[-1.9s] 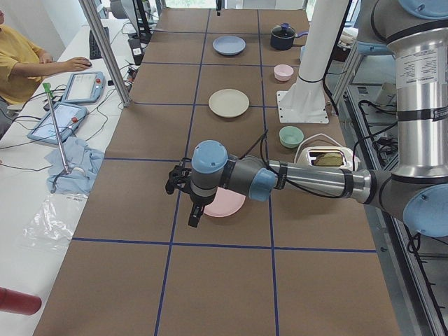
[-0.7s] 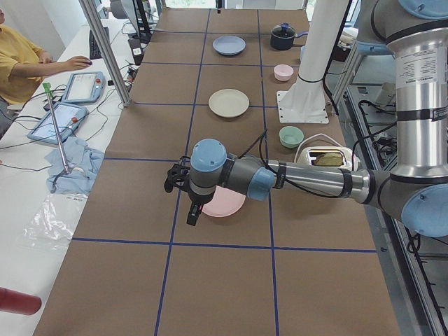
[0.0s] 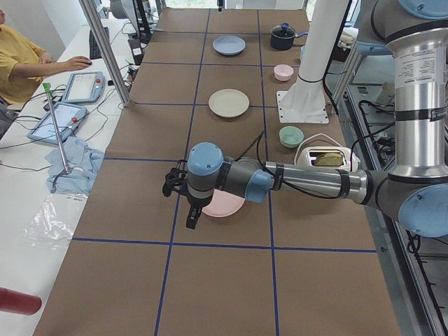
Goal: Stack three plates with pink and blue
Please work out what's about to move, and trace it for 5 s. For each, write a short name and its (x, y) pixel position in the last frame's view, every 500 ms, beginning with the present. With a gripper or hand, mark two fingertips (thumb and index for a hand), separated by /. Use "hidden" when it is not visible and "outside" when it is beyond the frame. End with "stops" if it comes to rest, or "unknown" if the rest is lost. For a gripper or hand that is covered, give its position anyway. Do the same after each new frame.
hand of person in grey: outside (25, 22)/(31, 25) (35, 24)/(41, 27) (52, 29)/(59, 30) (70, 34)/(77, 33) (74, 34)/(81, 32) (76, 33)/(83, 32) stops
robot's left gripper: (192, 225)/(201, 202) (186, 232)/(194, 208) (188, 234)/(195, 210) (187, 233)/(195, 210) (187, 232)/(194, 208) (186, 230)/(194, 207) (190, 231)/(197, 208) (197, 226)/(203, 204) (206, 219)/(213, 199) (211, 220)/(217, 200) (212, 222)/(218, 202)

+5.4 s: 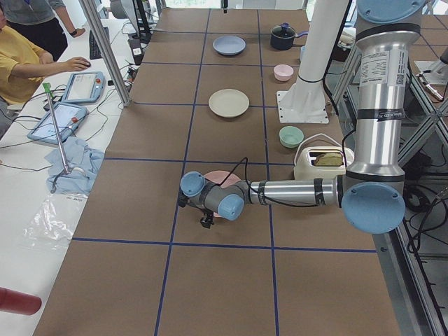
pink plate: (221, 194) (220, 193) (220, 186) (221, 167) (225, 127) (229, 105) (231, 99) (230, 98) (230, 97) (230, 100) (230, 102)
hand of person in yellow (as seen) on the left: (42, 60)/(46, 64) (42, 60)/(46, 64) (42, 61)/(47, 64) (43, 61)/(48, 64) (43, 61)/(48, 64) (43, 61)/(48, 64) (43, 61)/(48, 64) (43, 61)/(48, 64) (43, 61)/(48, 64) (33, 42)/(34, 46) (22, 24)/(19, 26)
robot's left gripper: (212, 222)/(219, 203) (213, 221)/(219, 206) (216, 213)/(217, 212) (214, 186)/(214, 185) (217, 143)/(217, 143) (227, 119)/(227, 118) (232, 113)/(232, 112) (231, 111)/(231, 110) stops

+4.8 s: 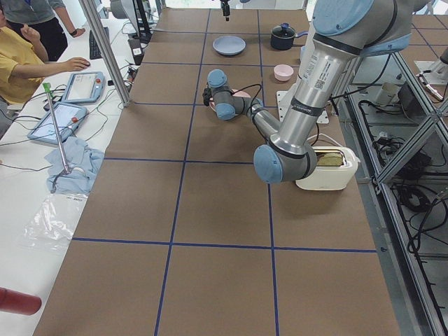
blue plate: (229, 45) (229, 45) (229, 45) (229, 45) (229, 45) (229, 45) (229, 46) (226, 46) (223, 47) (222, 57) (224, 76)
hand of person in yellow (as seen) on the left: (25, 26)/(22, 29) (15, 20)/(11, 20) (5, 14)/(1, 10) (11, 22)/(10, 22) (18, 31)/(19, 36) (22, 38)/(25, 43) (24, 41)/(27, 45) stops
robot's left gripper: (230, 110)/(230, 109) (229, 110)/(230, 101) (222, 106)/(223, 95) (220, 106)/(221, 95) (220, 107)/(221, 95) (219, 106)/(220, 95) (219, 106)/(220, 95) (219, 106)/(220, 94) (218, 107)/(219, 95) (215, 116)/(217, 104) (208, 129)/(211, 117)
robot's right gripper: (228, 21)/(226, 17) (229, 23)/(227, 18) (228, 29)/(226, 24) (227, 35)/(226, 31) (228, 38)/(227, 34) (229, 39)/(228, 35) (229, 40)/(229, 39) (227, 39)/(227, 38) (225, 37)/(225, 37) (222, 49)/(222, 49) (230, 69)/(230, 69)

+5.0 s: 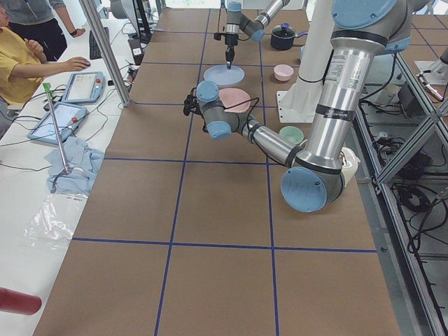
blue plate: (224, 76) (228, 87) (231, 96) (230, 98) stops
hand of person in yellow (as seen) on the left: (26, 40)/(29, 45) (16, 25)/(14, 27) (8, 13)/(2, 13) (8, 13)/(2, 13) (8, 13)/(2, 13) (8, 13)/(2, 13) (19, 27)/(17, 30) (30, 41)/(32, 47) (37, 52)/(41, 58) (40, 58)/(46, 64) (40, 58)/(46, 64)
robot's left gripper: (208, 129)/(211, 117) (207, 131)/(211, 119) (207, 132)/(211, 120) (207, 132)/(210, 120) (207, 132)/(210, 120) (206, 136)/(210, 124) (200, 156)/(207, 144) (195, 182)/(204, 169) (186, 205)/(195, 191) (185, 211)/(194, 197) (185, 215)/(196, 196)
robot's right gripper: (229, 69)/(230, 69) (236, 85)/(236, 84) (237, 86)/(237, 86) (237, 86)/(237, 86) (236, 86)/(238, 85) (227, 78)/(232, 75) (222, 64)/(226, 60) (223, 45)/(224, 40) (223, 29)/(222, 24) (224, 17)/(224, 12) (225, 15)/(225, 10)

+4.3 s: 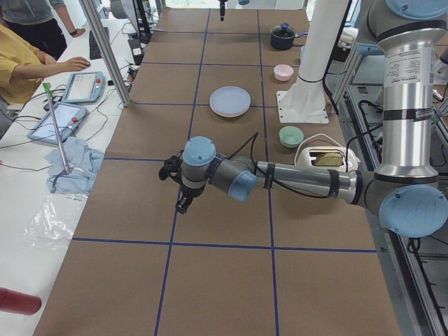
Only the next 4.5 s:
hand of person in grey: (78, 32)/(85, 31) (78, 32)/(85, 31) (78, 32)/(85, 31) (78, 32)/(85, 31) (78, 32)/(85, 31) (78, 32)/(85, 31) (75, 30)/(80, 31) (71, 28)/(76, 31) outside outside
robot's left gripper: (184, 210)/(194, 197) (185, 212)/(195, 197) (186, 218)/(198, 198) (181, 221)/(193, 199) (180, 224)/(190, 201) (179, 228)/(190, 205) stops
robot's right gripper: (223, 21)/(222, 16) (225, 15)/(225, 11) (225, 15)/(225, 10) (224, 14)/(224, 9) (226, 11)/(226, 5) (229, 10)/(229, 4) stops

